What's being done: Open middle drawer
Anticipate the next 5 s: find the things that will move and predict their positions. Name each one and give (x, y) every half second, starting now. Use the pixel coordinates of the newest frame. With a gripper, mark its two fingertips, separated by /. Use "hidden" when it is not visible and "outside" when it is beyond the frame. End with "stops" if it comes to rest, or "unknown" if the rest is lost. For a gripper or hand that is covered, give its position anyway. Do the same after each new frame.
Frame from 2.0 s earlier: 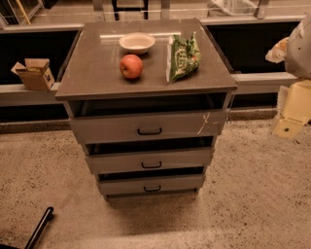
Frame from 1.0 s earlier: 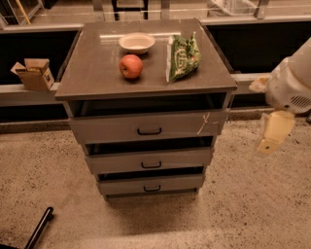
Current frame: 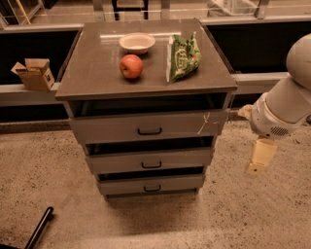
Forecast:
robot gripper: (238, 113)/(252, 174) (228, 119)/(239, 175) (218, 124)/(226, 176) (209, 130)/(215, 179) (201, 138)/(212, 185) (196, 144)/(208, 190) (194, 148)/(207, 193) (193, 150)/(205, 194) (193, 151)/(205, 194) (192, 150)/(204, 190) (190, 149)/(201, 189)

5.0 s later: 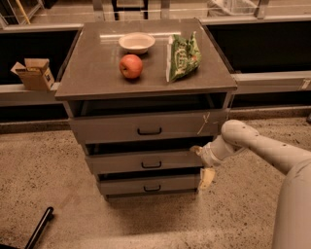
robot gripper: (190, 149)/(201, 189) (190, 147)/(198, 188) (189, 146)/(197, 186) (188, 144)/(195, 184) (186, 145)/(193, 183) (184, 146)/(191, 181) (185, 154)/(193, 186) (186, 157)/(197, 193) (186, 166)/(203, 204) (185, 164)/(203, 205) (187, 161)/(203, 203)

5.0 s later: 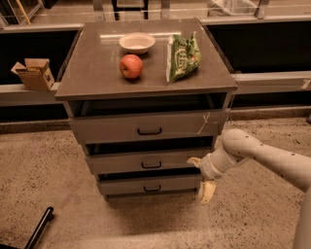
robot gripper: (187, 161)/(203, 203) (193, 149)/(202, 192) (196, 143)/(201, 185) (197, 140)/(199, 180) (199, 138)/(197, 176) (194, 142)/(193, 172) (189, 145)/(189, 169) (187, 147)/(189, 171) (184, 148)/(188, 180) (181, 149)/(186, 188) (173, 155)/(180, 190)

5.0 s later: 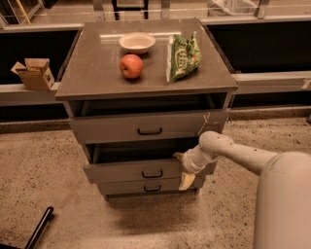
gray drawer with black handle: (150, 160) (150, 162) (151, 164) (151, 168) (152, 172) (152, 172) (152, 172) (152, 172) (152, 172) (152, 173) (152, 175)
robot gripper: (173, 155)/(180, 190) (172, 157)/(177, 186) (171, 161)/(174, 181) (171, 167)/(178, 191) (170, 169)/(185, 200) (170, 158)/(186, 199) (171, 153)/(188, 197) (176, 150)/(185, 186) (180, 148)/(181, 174) (182, 147)/(180, 169) (177, 151)/(182, 178)

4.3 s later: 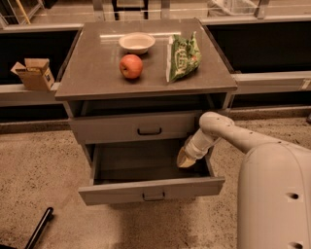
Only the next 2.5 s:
gray drawer with black handle: (152, 172) (152, 174) (152, 177) (153, 181) (153, 186) (153, 190)
robot gripper: (183, 146)/(179, 166) (179, 150)/(181, 175) (174, 154)/(183, 184) (173, 159)/(186, 193) (177, 165)/(189, 203) (180, 171)/(193, 213)

